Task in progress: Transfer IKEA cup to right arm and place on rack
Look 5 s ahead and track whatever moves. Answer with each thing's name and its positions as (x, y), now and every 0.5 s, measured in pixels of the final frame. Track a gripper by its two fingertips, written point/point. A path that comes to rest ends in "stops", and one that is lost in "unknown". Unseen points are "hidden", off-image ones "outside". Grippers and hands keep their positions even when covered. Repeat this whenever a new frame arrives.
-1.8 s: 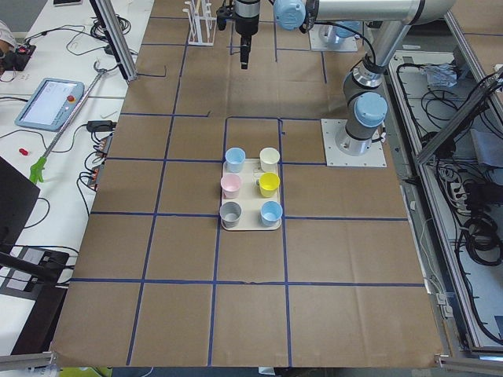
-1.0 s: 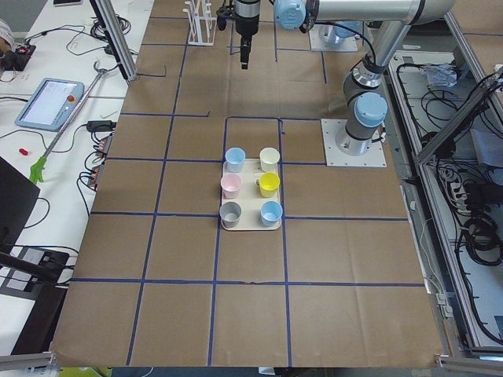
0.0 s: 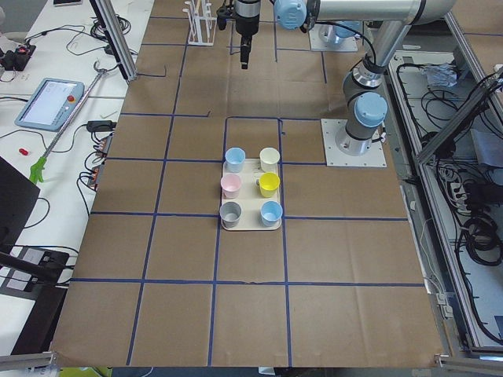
light blue cup: (235, 159) (235, 159) (235, 159) (235, 159) (235, 159) (235, 159) (235, 159) (235, 160) (235, 158) (233, 148) (232, 137)
robot's left gripper: (245, 69)/(247, 54) (242, 77)/(245, 62) (240, 102)/(244, 85) (238, 119)/(241, 101) (232, 135)/(235, 117) (231, 148)/(233, 131) (233, 155)/(235, 138) (235, 157)/(237, 141) (235, 153)/(235, 148) (234, 148)/(234, 148) (234, 130)/(234, 130)
robot's right gripper: outside outside outside outside outside outside outside outside/(234, 1) outside/(240, 7) stops

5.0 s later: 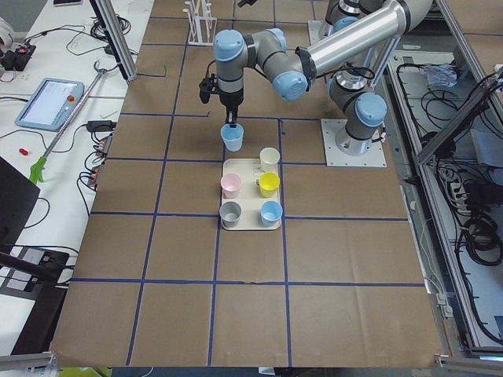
light blue cup: (232, 137) (221, 123) (208, 105) (203, 81) (202, 55) (199, 40) (197, 35) (220, 27) (226, 26) (231, 24) (234, 24)
robot's left gripper: (234, 129)/(234, 128) (227, 113)/(227, 113) (209, 90)/(209, 89) (205, 63)/(205, 62) (210, 45)/(210, 45) (209, 37)/(209, 36) (210, 30)/(210, 29) (231, 25)/(231, 25) (242, 25)/(242, 25) (245, 23)/(245, 22) (245, 23)/(245, 22)
robot's right gripper: outside/(240, 7) outside/(240, 6) outside/(239, 5) outside/(238, 4) outside/(239, 6) outside/(242, 10) outside/(245, 16) outside/(246, 17) (234, 1)/(245, 18) (236, 9)/(248, 25) (236, 11)/(248, 27)

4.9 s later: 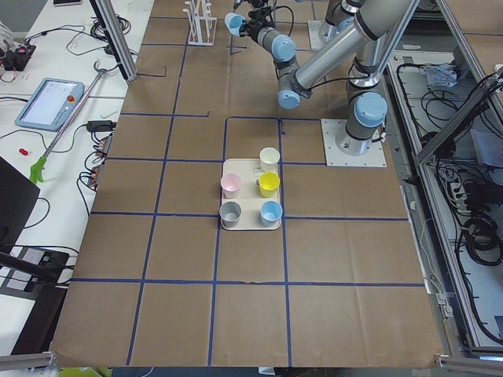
robot's left gripper: (245, 23)/(245, 22) (245, 23)/(245, 22) (245, 22)/(245, 22) (245, 22)/(245, 22) (245, 22)/(245, 22) (245, 22)/(245, 22) (245, 22)/(245, 22) (245, 22)/(245, 22) (244, 22)/(245, 22) (238, 24)/(249, 20) (228, 33)/(246, 25)
robot's right gripper: (236, 11)/(248, 27) (233, 12)/(246, 27) (229, 13)/(242, 28) (227, 17)/(240, 32) (227, 18)/(240, 33) (227, 18)/(240, 33) (226, 17)/(238, 31) stops

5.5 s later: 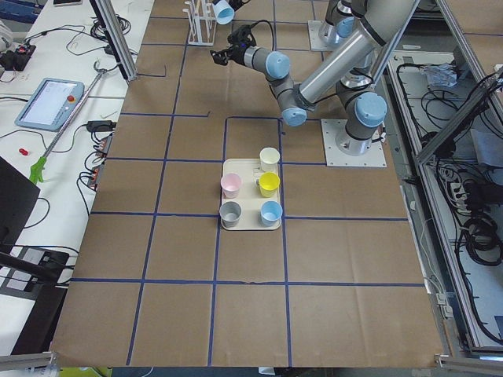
light blue cup: (222, 11) hidden hidden hidden hidden hidden (188, 17) stops
robot's left gripper: (212, 53)/(228, 41) (197, 77)/(207, 62) (200, 85)/(206, 69) (208, 82)/(213, 66) (221, 73)/(224, 57) (243, 68)/(244, 52) (250, 74)/(251, 58) (257, 92)/(257, 74) (264, 114)/(263, 96) (263, 131)/(263, 113) (268, 149)/(268, 131)
robot's right gripper: (215, 5)/(223, 15) outside outside outside outside (181, 2)/outside (181, 3)/outside outside outside outside outside

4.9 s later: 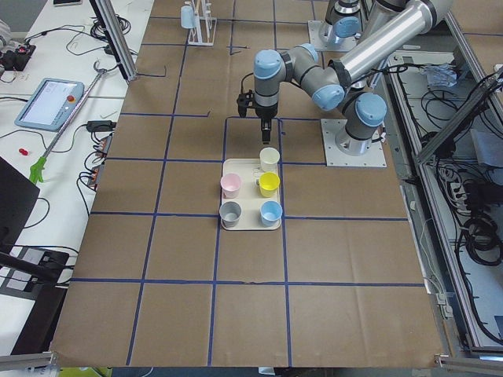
cream cup: (270, 159) (270, 159) (270, 160) (270, 161) (270, 162) (268, 159) (256, 143) (229, 105) (203, 68) (197, 49) (200, 39)
robot's left gripper: (267, 146)/(267, 128) (270, 156)/(270, 138) (270, 157)/(270, 139) (270, 158)/(270, 144) (271, 154)/(271, 152) (266, 149)/(266, 149) (263, 128)/(263, 128) (245, 109)/(245, 108) (210, 66)/(211, 66) (197, 33)/(198, 33) (208, 32)/(208, 32)
robot's right gripper: outside outside outside outside outside outside stops

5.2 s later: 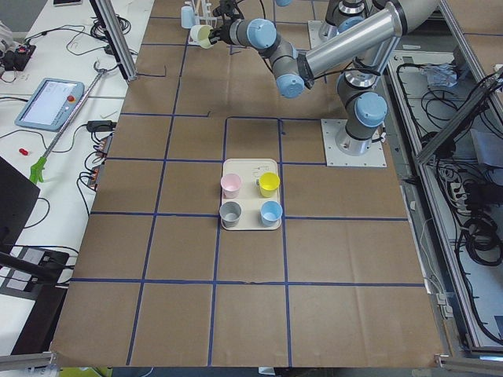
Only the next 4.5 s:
cream cup: (201, 35) (210, 34) (220, 32) (229, 30) stops
robot's left gripper: (214, 33)/(214, 32) (230, 33)/(230, 33) (239, 31)/(239, 30) (240, 29)/(240, 29) stops
robot's right gripper: outside/(221, 5) (219, 1)/(228, 17) (224, 5)/(235, 22) (229, 9)/(240, 26) (231, 10)/(242, 27) (230, 14)/(242, 31) (225, 16)/(237, 33) (221, 17)/(234, 34) stops

